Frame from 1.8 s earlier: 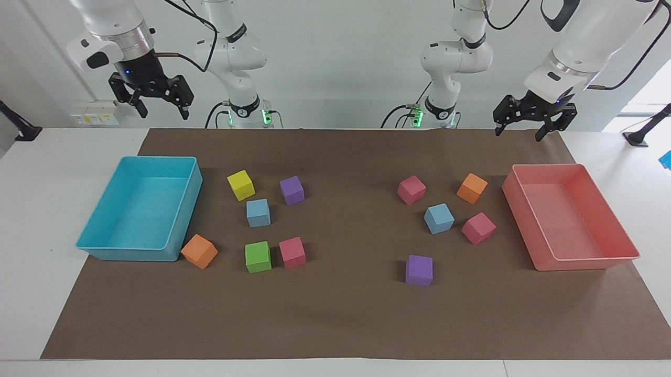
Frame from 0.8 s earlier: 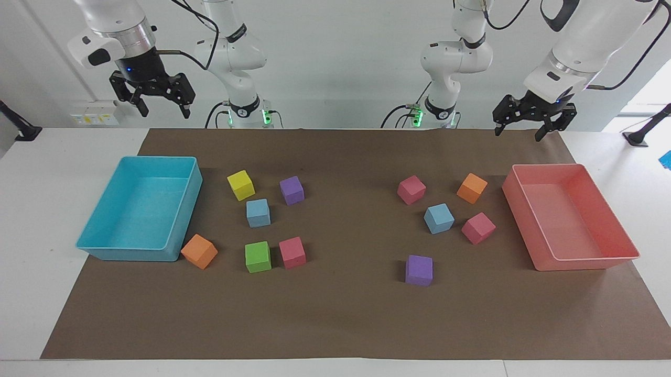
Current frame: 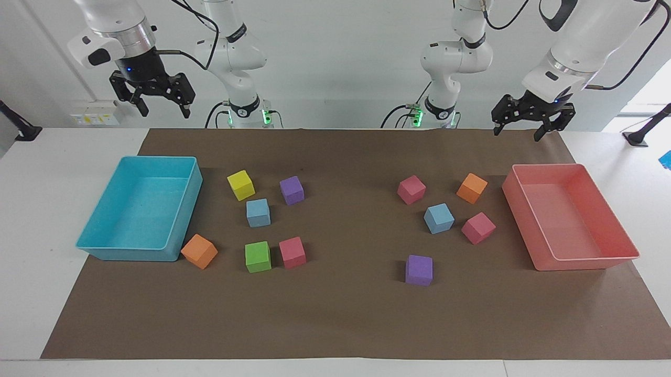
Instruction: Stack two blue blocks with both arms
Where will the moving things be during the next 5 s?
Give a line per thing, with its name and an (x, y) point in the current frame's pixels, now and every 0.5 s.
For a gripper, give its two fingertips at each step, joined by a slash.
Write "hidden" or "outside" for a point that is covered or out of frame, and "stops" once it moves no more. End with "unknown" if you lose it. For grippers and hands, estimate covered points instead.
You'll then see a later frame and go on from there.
blue block: (258, 213) (258, 213) (258, 213) (258, 213) (258, 213) (258, 213) (258, 213) (258, 215) (257, 215) (257, 205) (297, 203)
robot's right gripper: (147, 114)/(185, 115) (154, 120)/(192, 121) (177, 148)/(214, 147) (211, 183)/(245, 180) (230, 205)/(260, 201) (239, 211)/(268, 206) (241, 213)/(269, 208) (247, 214)/(266, 210) (249, 215)/(267, 211) (246, 200)/(264, 197) (292, 197)/(311, 196)

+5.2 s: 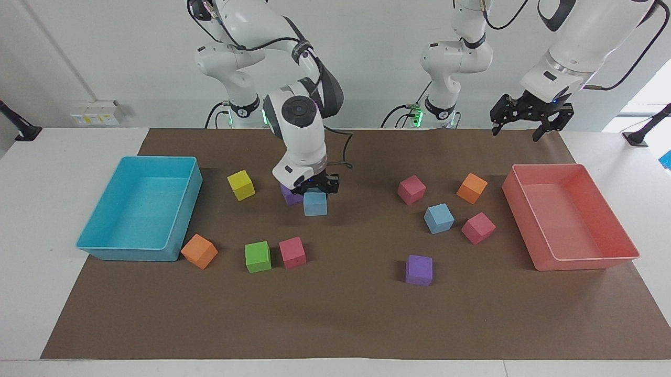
blue block: (315, 203) (344, 211) (350, 214) stops
robot's left gripper: (497, 133)/(534, 138) (497, 133)/(534, 138) (496, 133)/(534, 138) (496, 133)/(533, 138) (496, 133)/(533, 138) (495, 133)/(533, 138) (495, 135)/(533, 140) (496, 141)/(533, 146) (479, 176)/(514, 177) (455, 210)/(486, 207) (440, 229)/(468, 225)
robot's right gripper: (307, 199)/(325, 199) (336, 208)/(353, 209) (340, 212)/(357, 211) (341, 213)/(358, 212) (340, 213)/(356, 212) (334, 213)/(362, 211) (318, 206)/(349, 204) (308, 206)/(337, 197) (316, 210)/(332, 200) (325, 212)/(326, 212) (327, 216)/(327, 216)

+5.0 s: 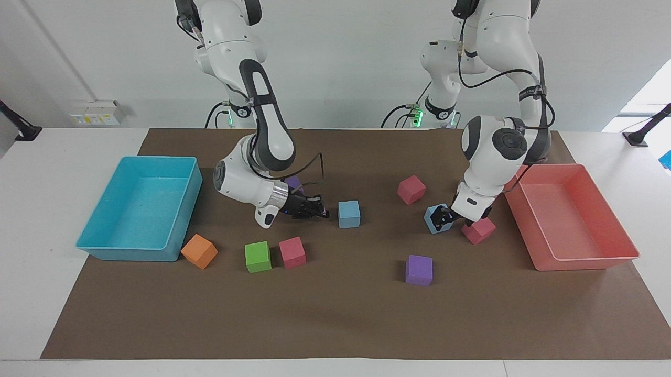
blue block: (438, 218) (438, 218) (438, 218) (437, 219) (426, 215) (385, 201) (365, 202) (351, 203) stops
robot's left gripper: (439, 230)/(467, 225) (430, 226)/(457, 222) (430, 222)/(456, 218) (434, 222)/(448, 219) (421, 215)/(437, 214) (378, 201)/(394, 201) (356, 202)/(372, 201) (342, 203)/(358, 202) stops

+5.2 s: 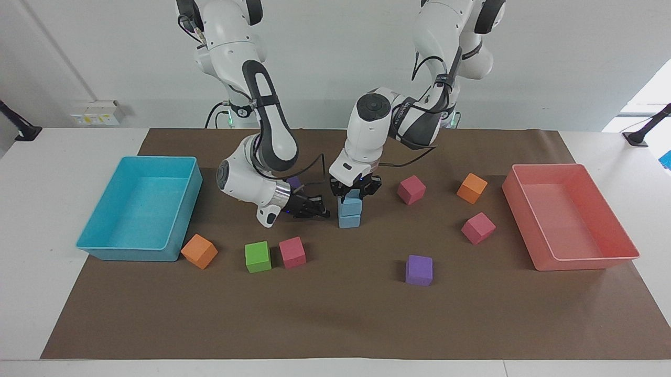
robot's left gripper: (343, 202)/(359, 202) (343, 203)/(358, 202) (343, 203)/(358, 202) (341, 202)/(360, 202) (341, 203)/(361, 202) (339, 203)/(362, 202) (340, 191)/(370, 190) (371, 161)/(402, 161) (426, 156)/(458, 157) (486, 137)/(522, 139) (492, 130)/(529, 132)
robot's right gripper: (328, 216)/(328, 216) (328, 216)/(328, 216) (328, 216)/(328, 216) (328, 216)/(328, 216) (329, 216)/(330, 216) (330, 216)/(330, 216) (329, 217)/(329, 216) (316, 218)/(316, 218) (267, 220)/(281, 213) (214, 199)/(247, 191) (170, 179)/(206, 175)

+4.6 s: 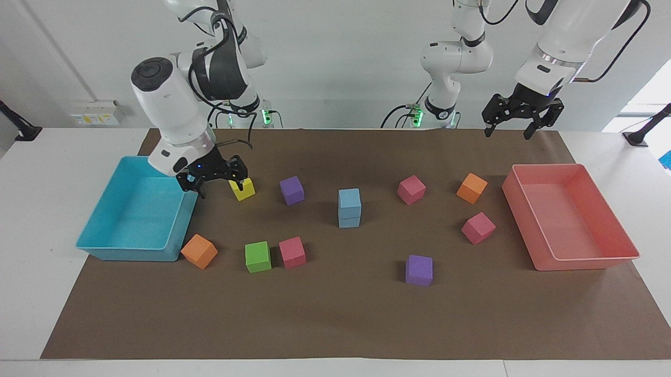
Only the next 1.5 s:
robot's right gripper: (205, 196)/(239, 189) (166, 174)/(203, 170) (150, 137)/(188, 136) (151, 116)/(189, 117)

